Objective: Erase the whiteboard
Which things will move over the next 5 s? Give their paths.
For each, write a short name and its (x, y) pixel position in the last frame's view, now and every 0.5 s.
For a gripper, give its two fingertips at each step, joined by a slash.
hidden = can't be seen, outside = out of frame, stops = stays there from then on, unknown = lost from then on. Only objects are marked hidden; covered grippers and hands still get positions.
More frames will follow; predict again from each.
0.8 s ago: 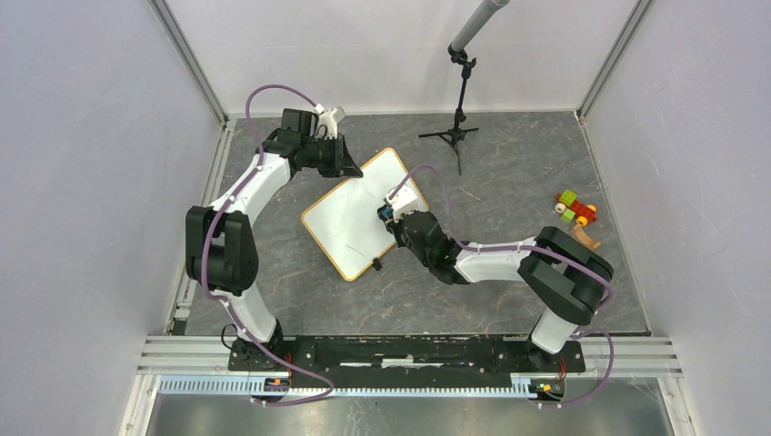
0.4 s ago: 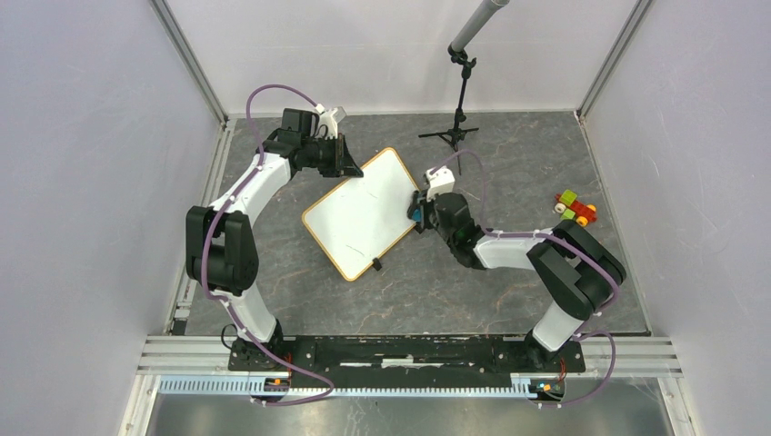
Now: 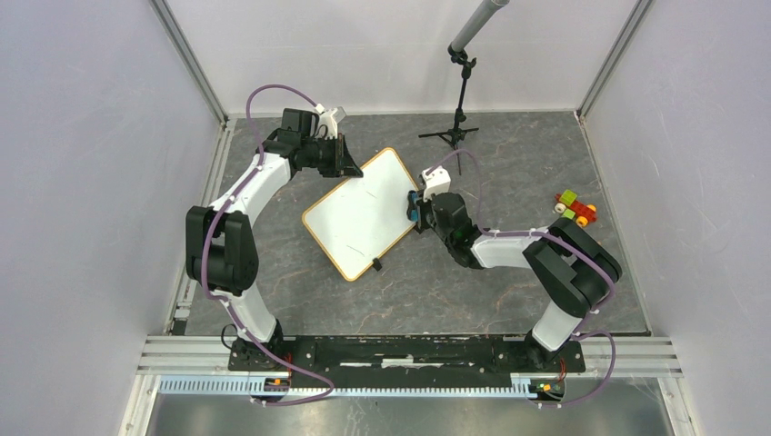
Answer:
blue eraser: (413, 206) (401, 205) (399, 205) (396, 209) (395, 208) (406, 203) (398, 187) (376, 179) (369, 180) (369, 183) (367, 192)
robot's right gripper: (414, 204)/(417, 203) (394, 204)/(397, 202) (398, 203)/(405, 200) (390, 210)/(403, 203) (393, 212)/(403, 207) (398, 203)/(404, 201) (410, 194)/(416, 193) (365, 178)/(371, 174) (365, 182)/(371, 179) (365, 187)/(371, 184) (366, 190)/(371, 187)

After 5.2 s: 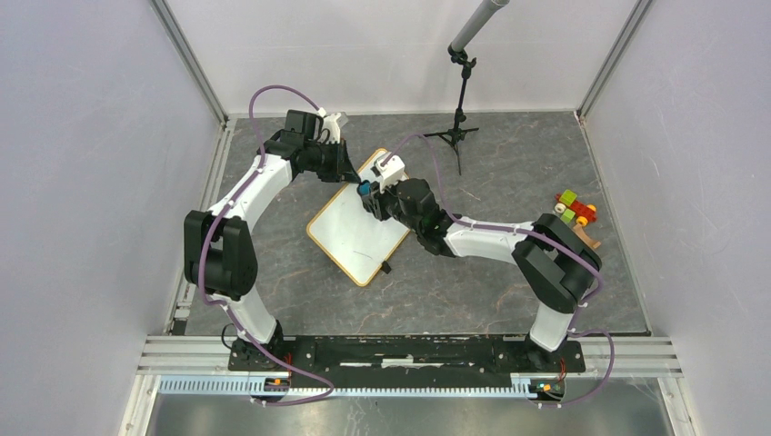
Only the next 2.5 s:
blue eraser: (366, 195) (396, 235) (474, 216) (491, 220) (493, 225) (494, 228)
robot's left gripper: (359, 181)/(361, 181) (362, 179)/(364, 179) (362, 178)/(364, 179) (359, 184)/(372, 185) (316, 161)/(342, 166) unknown
robot's right gripper: (364, 198)/(369, 195) (387, 244)/(391, 240) (482, 214)/(489, 216) (478, 218)/(503, 227) (480, 210)/(513, 214) unknown

